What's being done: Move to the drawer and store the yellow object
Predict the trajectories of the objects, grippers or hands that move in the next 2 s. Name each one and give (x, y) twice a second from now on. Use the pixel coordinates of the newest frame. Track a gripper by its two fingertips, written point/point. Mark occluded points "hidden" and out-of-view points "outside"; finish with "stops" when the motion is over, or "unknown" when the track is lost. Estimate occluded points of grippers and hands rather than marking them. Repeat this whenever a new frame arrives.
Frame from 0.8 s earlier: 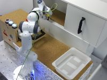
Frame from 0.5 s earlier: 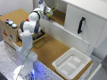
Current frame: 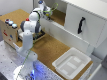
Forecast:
yellow block: (47, 15) (45, 14) (41, 16) (36, 20) (33, 25)
gripper: (49, 15)/(46, 14) (47, 14)/(45, 14) (43, 14)/(41, 14) (37, 19)/(35, 19) (35, 23)/(33, 24)

